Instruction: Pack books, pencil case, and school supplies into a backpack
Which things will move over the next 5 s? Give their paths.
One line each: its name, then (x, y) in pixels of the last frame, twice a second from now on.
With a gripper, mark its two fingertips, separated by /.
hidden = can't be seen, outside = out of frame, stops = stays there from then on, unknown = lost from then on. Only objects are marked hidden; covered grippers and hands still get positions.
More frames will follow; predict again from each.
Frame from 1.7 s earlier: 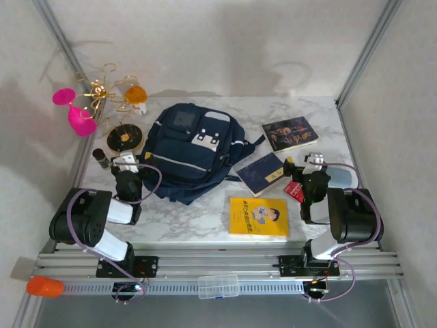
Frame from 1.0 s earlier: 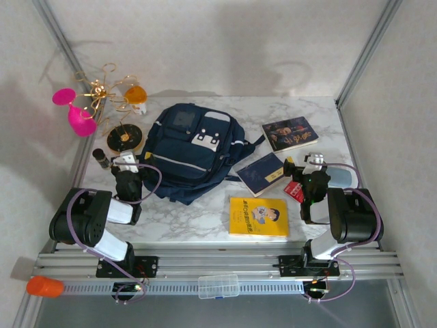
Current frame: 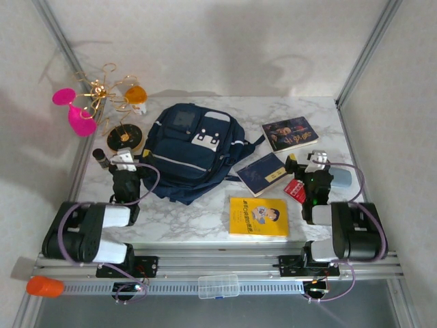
navy backpack: (193, 152) (193, 152) (193, 152) (193, 152) (194, 149) (200, 143) (215, 141) (229, 140) (226, 141) (223, 142) (221, 142)
left gripper: (147, 151)/(148, 167) (157, 155)/(155, 173) (167, 158)/(161, 178) (180, 168)/(171, 188) (191, 172)/(181, 192) (198, 165)/(188, 186) (204, 153)/(200, 172) (212, 145)/(212, 161) (223, 158)/(223, 173) (234, 170)/(234, 184) (237, 175)/(236, 186)
right gripper: (291, 155)/(289, 171) (271, 156)/(275, 171) (252, 156)/(261, 172) (232, 156)/(244, 172) (223, 152)/(234, 167) (226, 142)/(234, 156) (232, 150)/(237, 160) (237, 160)/(240, 165) (236, 159)/(239, 164) stops

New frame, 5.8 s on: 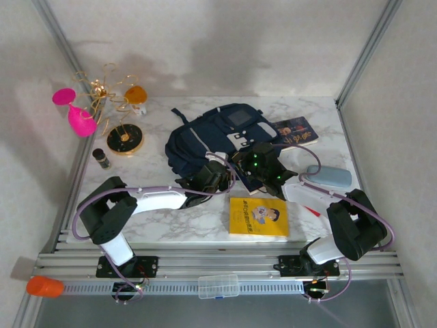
navy backpack: (220, 141) (221, 139) (216, 136) (212, 135) stops
left gripper: (231, 172)/(230, 180) (218, 173)/(217, 180) (207, 175)/(207, 187) (212, 172)/(211, 186) (223, 167)/(220, 179) (223, 166)/(220, 175) (222, 165)/(220, 172) (217, 167)/(215, 173) stops
right gripper: (233, 156)/(236, 161) (237, 154)/(239, 158) (233, 149)/(236, 153) (230, 146)/(233, 151) (230, 146)/(233, 151) (230, 145)/(233, 150) (230, 144)/(233, 149) (232, 144)/(235, 149) (234, 143)/(239, 151) (233, 154)/(247, 173) (220, 154)/(228, 175)

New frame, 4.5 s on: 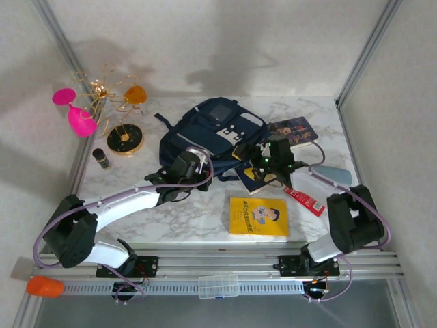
navy backpack: (210, 137) (212, 137) (206, 139) (203, 145) (202, 146) (203, 147) (203, 148) (203, 149) (202, 148) stops
left gripper: (214, 169)/(212, 175) (214, 169)/(213, 174) (212, 172)/(210, 178) (215, 178)/(213, 183) (215, 179)/(213, 184) (218, 180)/(216, 185) (214, 183)/(213, 188) (208, 187)/(207, 192) (208, 186)/(206, 191) (206, 183)/(205, 188) (205, 181)/(204, 185)
right gripper: (233, 154)/(247, 173) (220, 154)/(228, 175) (214, 154)/(218, 160) (224, 153)/(229, 159) (230, 155)/(245, 169) (220, 167)/(227, 179) (223, 165)/(226, 170) (233, 158)/(240, 165) (233, 156)/(246, 166) (230, 159)/(239, 167) (227, 163)/(232, 168)

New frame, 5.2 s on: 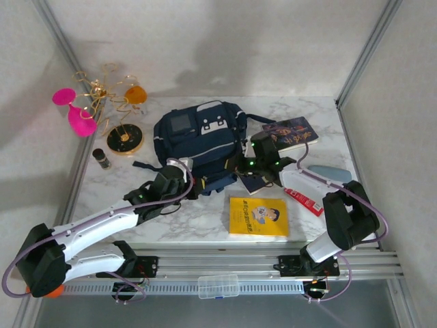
navy backpack: (200, 145) (212, 143) (214, 143) (211, 142) (206, 142) (203, 142) stops
yellow cartoon book: (258, 217) (258, 217) (258, 217) (258, 217) (258, 217) (258, 217) (258, 217) (258, 217) (258, 217) (257, 217) (251, 212)
left gripper: (204, 180)/(203, 184) (184, 171)/(184, 174) (178, 170)/(178, 173) (172, 169)/(173, 172) (163, 167)/(164, 170) (169, 168)/(168, 174) (184, 171)/(182, 182) (199, 174)/(195, 189) (218, 193)/(216, 206) (238, 211)/(236, 222) (237, 218)/(235, 228)
right gripper: (226, 164)/(229, 168) (240, 156)/(242, 161) (244, 155)/(245, 160) (241, 154)/(242, 159) (236, 156)/(238, 161) (238, 157)/(242, 165) (246, 158)/(253, 169) (254, 159)/(264, 174) (257, 177)/(269, 190) (259, 195)/(274, 207) (243, 176)/(257, 188)

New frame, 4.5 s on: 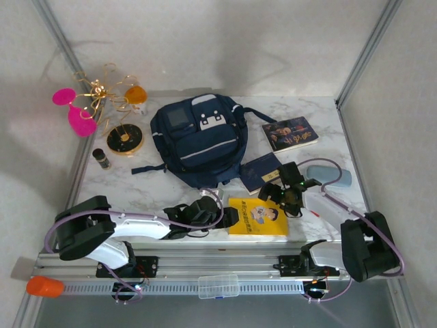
yellow cartoon book: (257, 217) (251, 212) (246, 209) (246, 209) (245, 209) (245, 211) (245, 213) (246, 210) (248, 206) (250, 202) (249, 193)
navy book with yellow label: (260, 174) (255, 169) (253, 166) stops
left gripper: (238, 211)/(236, 222) (237, 218)/(235, 228) (233, 218)/(231, 228) (229, 199)/(227, 212) (233, 196)/(229, 208) (236, 200)/(233, 210) (239, 202)/(236, 210) (238, 201)/(236, 208) (238, 197)/(236, 204) (238, 194)/(236, 201) (235, 184)/(233, 191)
right gripper: (259, 195)/(274, 207) (243, 176)/(257, 188) (241, 167)/(255, 179) (252, 188)/(268, 200) (254, 204)/(270, 218) (256, 205)/(268, 218) (258, 204)/(268, 215) (258, 196)/(265, 204) (261, 194)/(266, 201) (264, 192)/(268, 198) (264, 185)/(267, 190)

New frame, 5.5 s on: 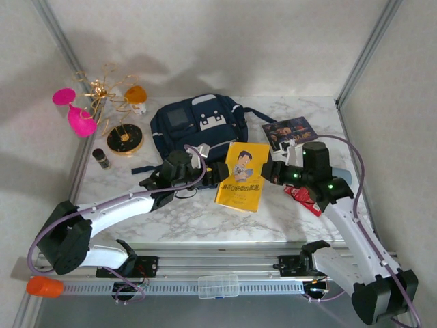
yellow cartoon book: (242, 177) (238, 172) (242, 164) (246, 157) (246, 155) (249, 156) (271, 164) (278, 167) stops
left gripper: (228, 168)/(227, 176) (228, 167)/(227, 174) (231, 161)/(229, 167) (234, 155)/(232, 161) (234, 154)/(232, 160) (232, 156)/(228, 168) (232, 166)/(225, 181) (232, 169)/(224, 182) (232, 167)/(225, 179) (232, 165)/(225, 175) (235, 165)/(228, 176)
right gripper: (262, 170)/(264, 175) (258, 164)/(261, 171) (255, 167)/(266, 176) (254, 169)/(268, 179) (260, 169)/(265, 176) (264, 170)/(266, 175) (276, 177)/(278, 181) stops

